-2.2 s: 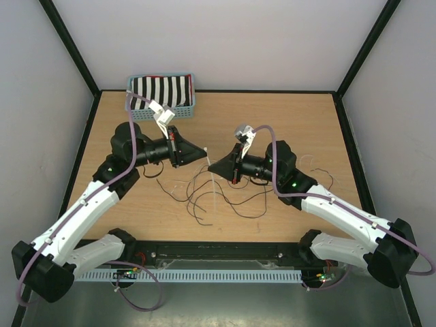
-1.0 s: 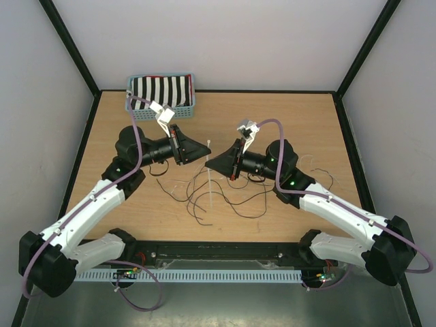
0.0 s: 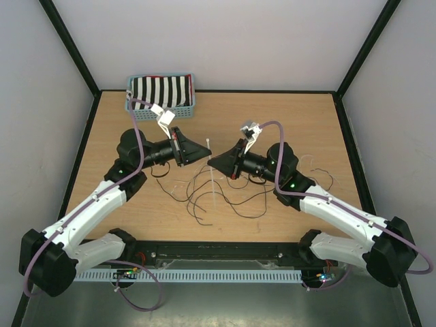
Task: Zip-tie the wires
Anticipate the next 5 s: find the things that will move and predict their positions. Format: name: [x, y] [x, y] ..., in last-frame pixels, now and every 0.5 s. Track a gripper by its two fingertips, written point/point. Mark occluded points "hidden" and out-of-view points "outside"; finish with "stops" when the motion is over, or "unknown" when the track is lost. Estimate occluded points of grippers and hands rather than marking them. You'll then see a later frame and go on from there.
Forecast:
white zip tie: [212, 172] [205, 148] [200, 127] [202, 130] [203, 142] [204, 153] [206, 164] [204, 159] [202, 151] [205, 161] [206, 165]
robot's left gripper: [210, 150]/[210, 150] [198, 132]/[198, 132] [199, 104]/[199, 104] [202, 109]/[203, 109] [202, 125]/[202, 125] [207, 141]/[207, 141] [208, 152]/[208, 152] [204, 142]/[204, 142] [203, 133]/[203, 133] [207, 145]/[207, 145] [208, 152]/[208, 152]
robot's right gripper: [208, 161]/[209, 160] [224, 160]/[237, 145] [240, 169]/[258, 152] [244, 174]/[261, 157] [242, 176]/[258, 159] [234, 188]/[246, 171] [219, 211]/[225, 192] [215, 213]/[220, 193] [215, 213]/[220, 192] [214, 213]/[219, 192] [211, 223]/[212, 200]

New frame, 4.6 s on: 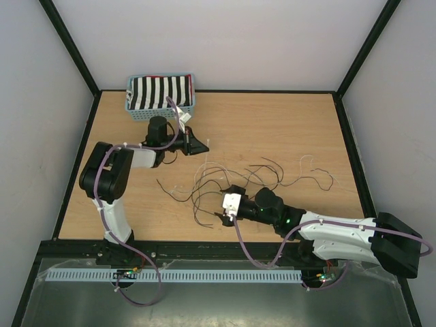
bundle of thin wires: [236, 186] [236, 186] [236, 186] [236, 186] [236, 186] [236, 186] [236, 186] [236, 186] [235, 186] [231, 186] [228, 185]
robot's right gripper: [214, 213]/[219, 192] [209, 222]/[209, 201] [199, 212]/[198, 192] [197, 206]/[195, 187] [193, 207]/[190, 187] [201, 199]/[200, 179] [205, 204]/[203, 183] [201, 207]/[199, 186] [187, 203]/[184, 183] [174, 195]/[172, 176] [176, 199]/[177, 178]

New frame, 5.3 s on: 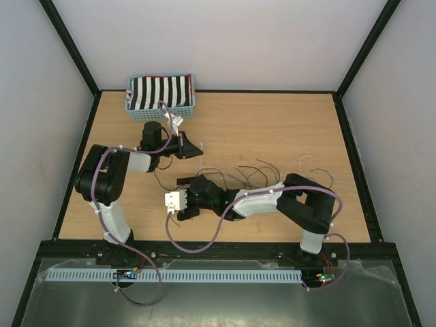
white zip tie: [201, 167] [201, 170] [200, 174] [201, 177] [201, 179] stops
robot's left gripper: [202, 152]/[202, 152] [203, 155]/[203, 155] [203, 160]/[203, 160] [203, 163]/[203, 163] [202, 165]/[202, 165] [202, 165]/[202, 165] [202, 165]/[202, 165] [203, 166]/[203, 166] stops
robot's right gripper: [182, 205]/[181, 183] [203, 212]/[203, 190] [204, 211]/[203, 194] [201, 202]/[200, 188] [199, 189]/[198, 181] [200, 190]/[200, 176] [208, 208]/[207, 192] [205, 212]/[203, 196] [199, 202]/[198, 187] [203, 194]/[201, 179] [199, 195]/[197, 182]

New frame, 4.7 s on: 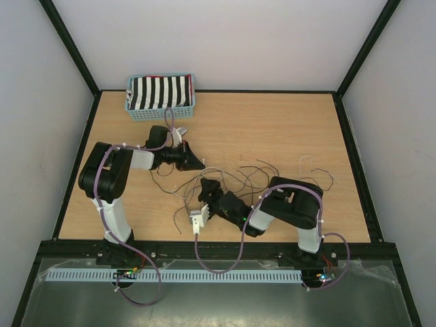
robot's right gripper: [202, 195]/[200, 180] [198, 199]/[195, 185] [198, 205]/[196, 191] [196, 209]/[195, 196] [196, 209]/[194, 198] [194, 210]/[193, 200] [194, 211]/[192, 205] [193, 211]/[193, 209] [192, 211]/[192, 211] [194, 211]/[193, 207] [201, 203]/[201, 197]

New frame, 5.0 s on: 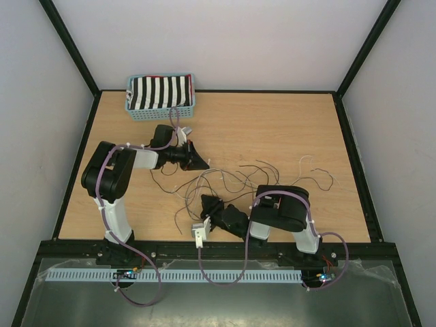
robot's right gripper: [202, 202]/[201, 196] [199, 199]/[198, 193] [195, 206]/[194, 201] [194, 209]/[193, 204] [194, 209]/[193, 204] [196, 208]/[195, 205] [193, 211]/[192, 207] [191, 210]/[191, 208] [192, 211]/[191, 209] [201, 202]/[200, 196] [201, 200]/[200, 192]

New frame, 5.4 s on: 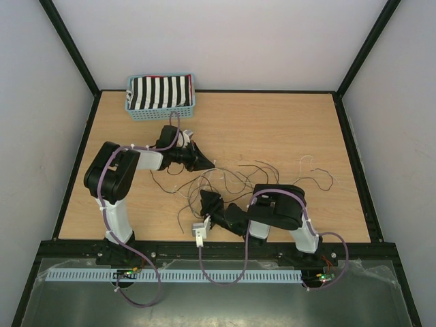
white zip tie: [203, 178] [203, 178] [203, 180] [203, 180] [203, 180] [205, 181] [206, 182] [209, 185] [210, 187] stops
robot's left gripper: [214, 167]/[214, 167] [214, 167]/[215, 167] [215, 167]/[215, 167] [215, 167]/[215, 167] [215, 168]/[215, 167] [214, 171]/[214, 171] [211, 173]/[211, 173] [211, 178]/[212, 178] stops
robot's right gripper: [200, 200]/[200, 191] [197, 201]/[196, 193] [194, 204]/[192, 198] [193, 202]/[193, 201] [194, 204]/[194, 204] [191, 198]/[191, 198] [201, 194]/[201, 194] [206, 194]/[206, 194] [210, 202]/[210, 202] [213, 201]/[213, 201] [212, 199]/[212, 199]

